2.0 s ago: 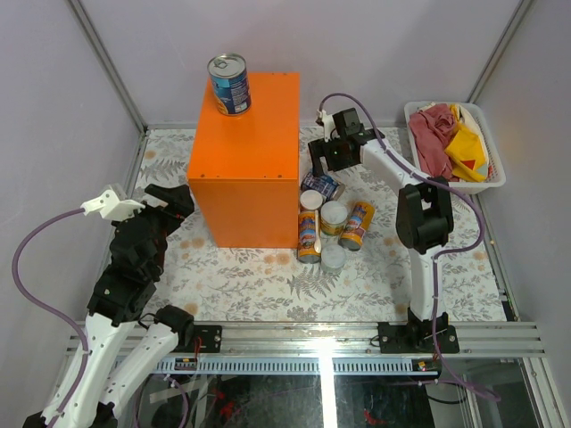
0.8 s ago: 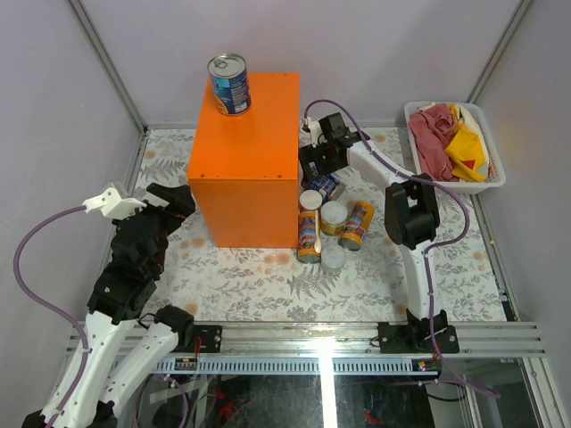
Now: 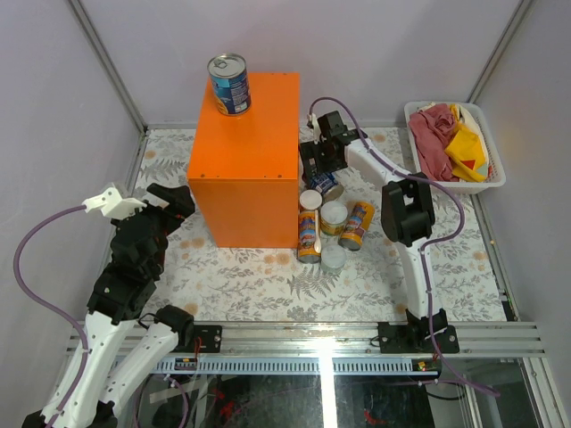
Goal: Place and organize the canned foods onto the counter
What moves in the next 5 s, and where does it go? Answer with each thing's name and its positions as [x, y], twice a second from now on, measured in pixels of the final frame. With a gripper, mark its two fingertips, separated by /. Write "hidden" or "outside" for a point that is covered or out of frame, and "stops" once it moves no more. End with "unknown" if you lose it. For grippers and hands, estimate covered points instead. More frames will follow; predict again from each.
blue soup can: [324, 183] [334, 181] [339, 185] [342, 181] [346, 167] [352, 149] [340, 113] [329, 87] [310, 68] [291, 71] [281, 77]
robot's left gripper: [163, 205]/[187, 187] [161, 206]/[185, 187] [161, 205]/[186, 187] [161, 205]/[186, 187] [161, 205]/[186, 187] [162, 205]/[186, 187] [163, 205]/[187, 187] [164, 202]/[188, 184] [166, 199]/[192, 182] [170, 183]/[197, 167] [186, 153]/[214, 139]
robot's right gripper: [308, 178]/[331, 172] [321, 173]/[346, 171] [326, 183]/[351, 181] [328, 183]/[352, 181] [333, 161]/[359, 160] [337, 143]/[364, 141] [323, 103]/[353, 97] [311, 77]/[344, 68] [290, 45]/[325, 33] [270, 66]/[300, 54] [258, 68]/[288, 55]

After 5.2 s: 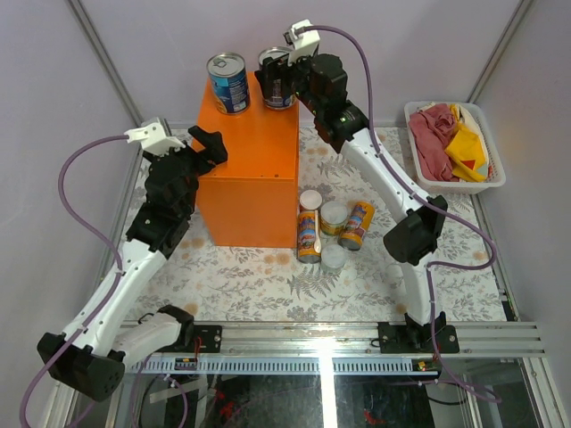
robot's left gripper: [188, 145]/[217, 132] [195, 131]/[228, 124] [220, 117]/[252, 115] [219, 107]/[252, 105] [218, 104]/[249, 101] [212, 103]/[240, 99] [211, 99]/[238, 94] [209, 94]/[234, 88] [207, 92]/[236, 85] stops

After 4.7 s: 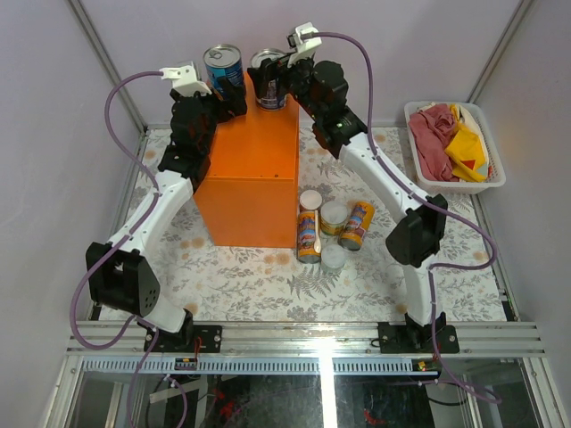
robot's left gripper: [206, 93]/[236, 84] [205, 92]/[235, 83] [208, 95]/[239, 88] [211, 99]/[243, 93] [211, 102]/[243, 96] [205, 105]/[236, 97] [202, 106]/[232, 97] [204, 105]/[234, 97] [200, 102]/[230, 93] stops
robot's right gripper: [248, 69]/[279, 55] [250, 71]/[281, 57] [251, 71]/[282, 58] [249, 51]/[281, 39] [253, 55]/[285, 41] [282, 69]/[292, 64] [271, 90]/[274, 89] [267, 95]/[270, 94] [263, 95]/[265, 94] [269, 98]/[274, 96] [280, 91]/[285, 89]

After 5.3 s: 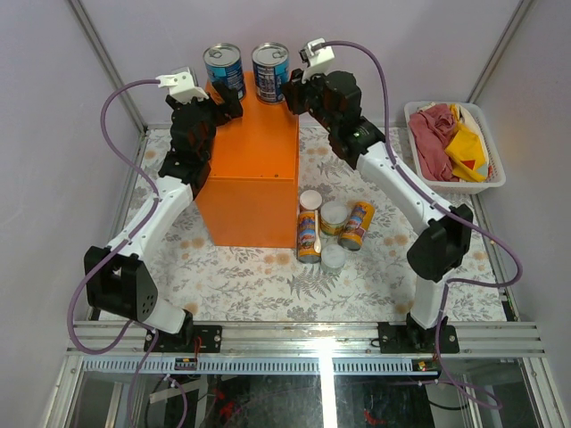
robot's left gripper: [201, 97]/[230, 87] [200, 96]/[229, 86] [202, 93]/[228, 83] [203, 91]/[228, 81] [213, 103]/[242, 95] [226, 138]/[255, 132] [241, 155]/[271, 152] [242, 158]/[272, 155] stops
robot's right gripper: [281, 86]/[286, 84] [276, 82]/[281, 80] [277, 88]/[282, 86] [284, 84]/[290, 81] [313, 102]/[342, 99] [360, 172]/[392, 175] [370, 204]/[400, 212] [359, 209]/[386, 217] [357, 205]/[383, 214] [353, 207]/[378, 215] [352, 211]/[374, 219]

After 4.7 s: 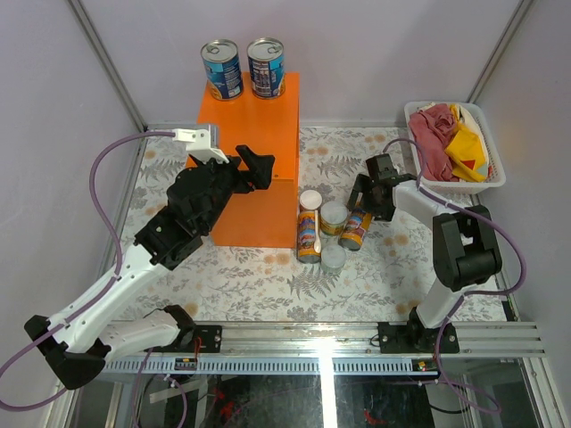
tall yellow can with spoon: [356, 226] [358, 225] [362, 224] [370, 217] [377, 205] [356, 164] [318, 115] [282, 99] [249, 109] [230, 99] [224, 92]
robot's left gripper: [243, 158]/[273, 156] [241, 160]/[270, 158] [241, 160]/[270, 158] [239, 162]/[268, 160] [239, 162]/[267, 160] [238, 162]/[267, 160] [229, 160]/[260, 156] [219, 151]/[254, 147] [212, 147]/[248, 143] [212, 148]/[248, 143] [207, 148]/[243, 142]
robot's right gripper: [351, 209]/[376, 218] [352, 211]/[372, 218] [357, 211]/[377, 218] [365, 202]/[387, 208] [371, 198]/[393, 203] [375, 147]/[399, 152] [331, 82]/[359, 81] [265, 102]/[291, 91] [237, 107]/[263, 93] [217, 95]/[243, 82] [212, 89]/[237, 77]

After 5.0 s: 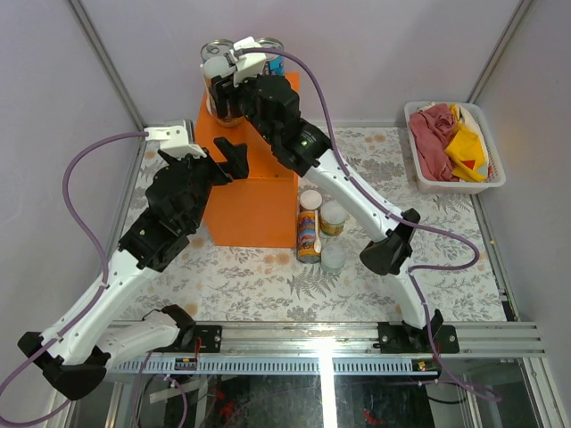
tall yellow can with spoon: [309, 236] [309, 236] [309, 236] [309, 236] [309, 236] [309, 236] [309, 236] [309, 236] [310, 236] [315, 232] [319, 230]
robot's right gripper: [211, 88]/[236, 76] [207, 85]/[232, 73] [212, 110]/[242, 94] [235, 104]/[268, 89] [307, 142]/[342, 135] [312, 194]/[343, 194] [303, 213]/[332, 214] [299, 225]/[326, 226] [301, 231]/[326, 233] [308, 225]/[330, 228] [312, 217]/[337, 219]

